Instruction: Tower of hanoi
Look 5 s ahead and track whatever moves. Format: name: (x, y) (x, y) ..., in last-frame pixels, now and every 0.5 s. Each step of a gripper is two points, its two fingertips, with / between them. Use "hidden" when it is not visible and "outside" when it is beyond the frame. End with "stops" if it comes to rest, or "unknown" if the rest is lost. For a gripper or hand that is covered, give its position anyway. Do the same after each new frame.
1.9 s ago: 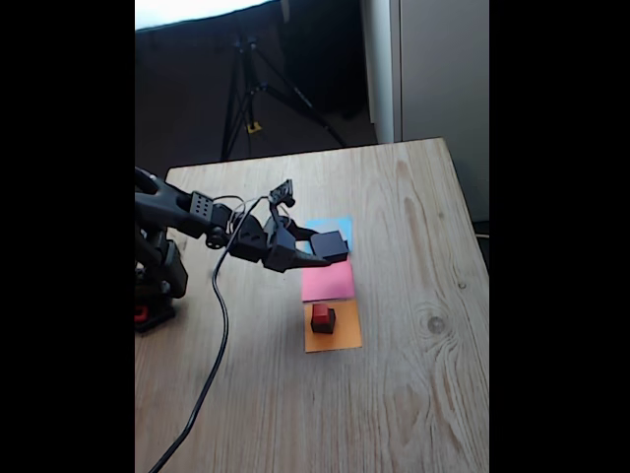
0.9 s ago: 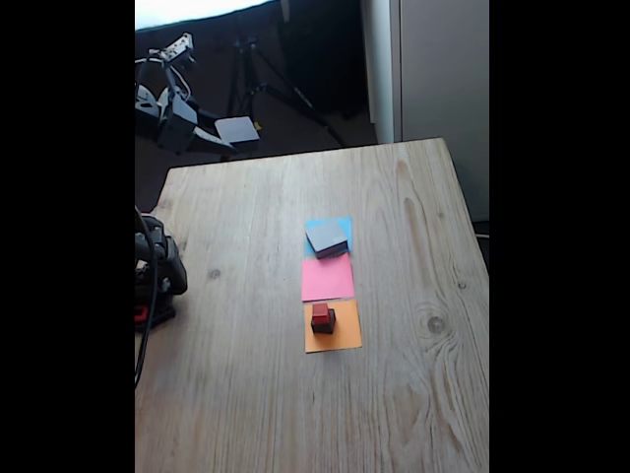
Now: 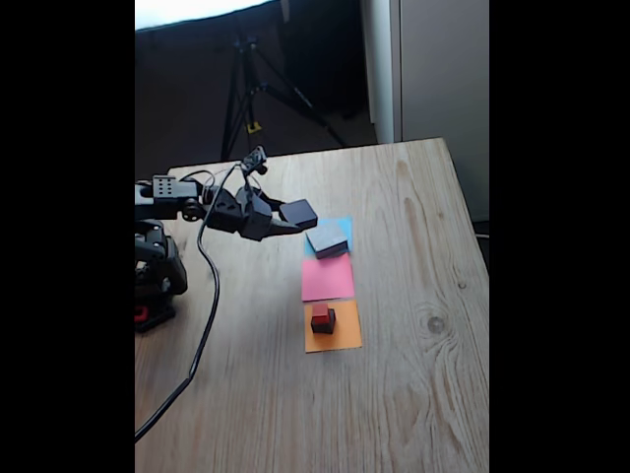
medium dark gray block: (298, 215) (307, 224) (316, 233) (321, 232) stops
black robot gripper: (302, 230)/(293, 206) (311, 238)/(302, 215) (320, 247)/(310, 224) (325, 246)/(315, 223) (326, 244)/(315, 220) (326, 242)/(312, 216) (310, 226)/(303, 211) (281, 209)/(280, 202) (246, 203)/(247, 195) (247, 222)/(250, 211) (273, 254)/(278, 237)

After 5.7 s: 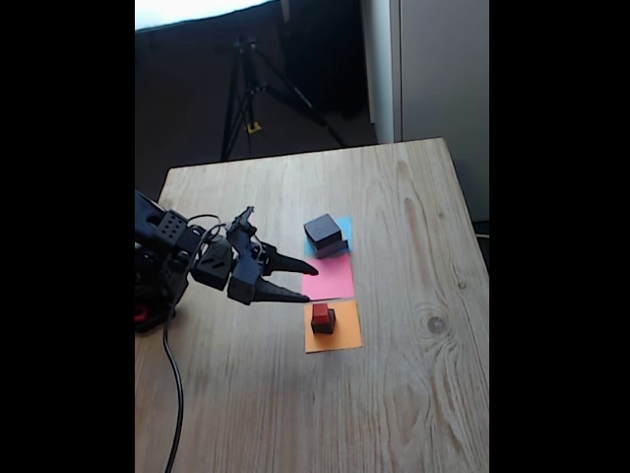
small red cube: (320, 313) (320, 313) (320, 313) (320, 313) (320, 313) (320, 313) (320, 314) (319, 316) (319, 316) (319, 305) (302, 265)
black robot gripper: (309, 300)/(318, 273) (315, 310)/(325, 282) (322, 316)/(331, 284) (318, 321)/(328, 289) (315, 326)/(326, 294) (318, 327)/(328, 298) (321, 328)/(329, 303) (323, 325)/(328, 308) (323, 324)/(328, 309) (323, 314)/(328, 299) (306, 276)/(310, 260)

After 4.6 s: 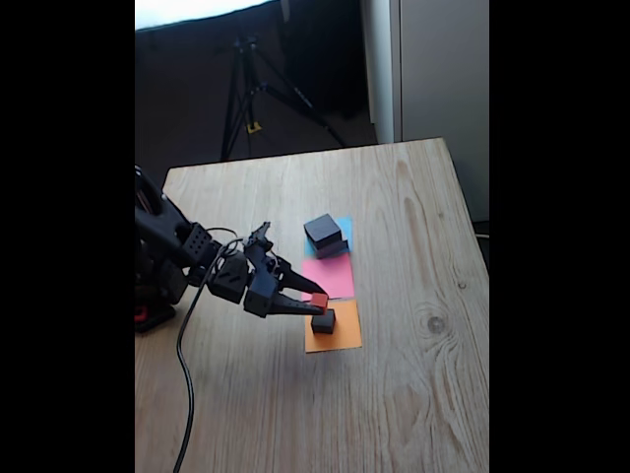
small red cube: (319, 303) (298, 255) (261, 201) (276, 230) (290, 259) (302, 266) (314, 273) (318, 278) stops
black robot gripper: (323, 311)/(328, 297) (302, 267)/(306, 250) (265, 214)/(269, 196) (281, 241)/(283, 225) (296, 268)/(297, 254) (309, 274)/(309, 259) (321, 280)/(320, 264) (325, 285)/(323, 269) (326, 285)/(324, 266) (329, 265)/(328, 246) (314, 247)/(314, 240)

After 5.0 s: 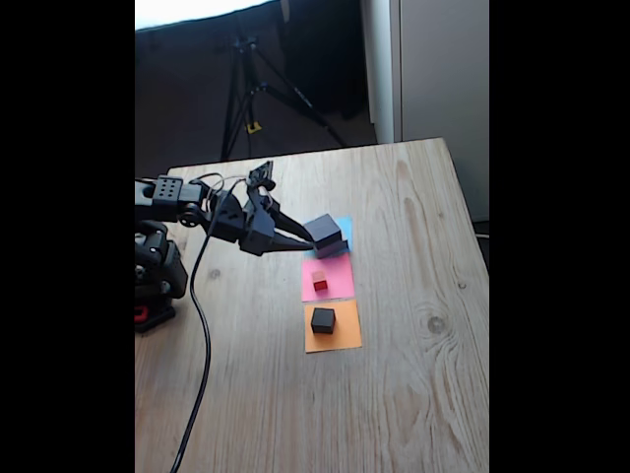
black robot gripper: (314, 247)/(314, 240) (257, 224)/(260, 216) (245, 262)/(249, 254) (268, 284)/(274, 266) (290, 306)/(300, 278) (310, 324)/(321, 288) (318, 328)/(329, 292) (323, 333)/(333, 297) (324, 338)/(335, 302) (322, 339)/(332, 304) (319, 340)/(329, 310)

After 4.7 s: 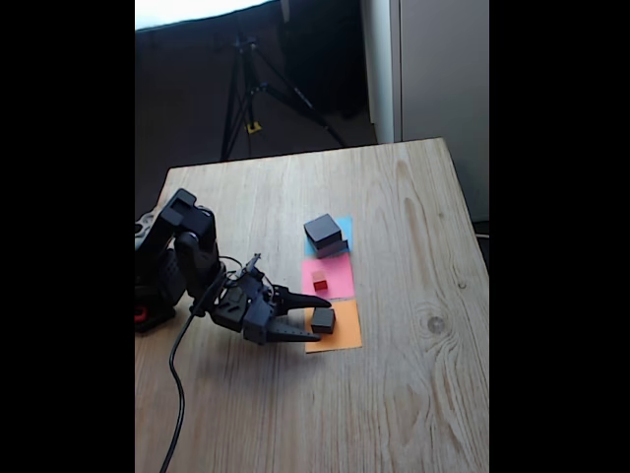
small black block: (323, 320) (323, 323) (322, 326) (322, 326) (321, 327) (320, 325) (319, 292) (292, 225) (276, 191) (295, 202) (313, 214)
black robot gripper: (321, 339)/(332, 305) (319, 340)/(327, 312) (318, 340)/(326, 315) (324, 337)/(332, 314) (327, 338)/(331, 317) (326, 336)/(330, 315) (324, 304)/(328, 283) (297, 238)/(299, 216) (283, 203)/(281, 183) (303, 212)/(299, 195) (323, 221)/(317, 207)

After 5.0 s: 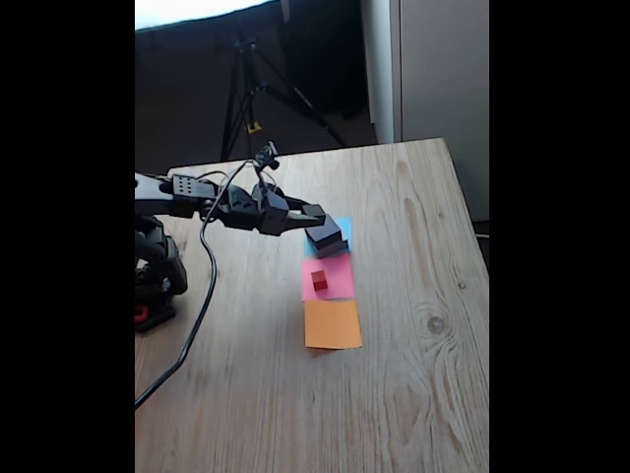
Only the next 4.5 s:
black robot gripper: (324, 222)/(318, 208) (328, 228)/(322, 213) (327, 230)/(321, 214) (327, 227)/(317, 207) (323, 218)/(309, 195) (299, 210)/(295, 203) (262, 194)/(262, 184) (267, 237)/(270, 211) (296, 275)/(297, 244) (309, 287)/(308, 255)

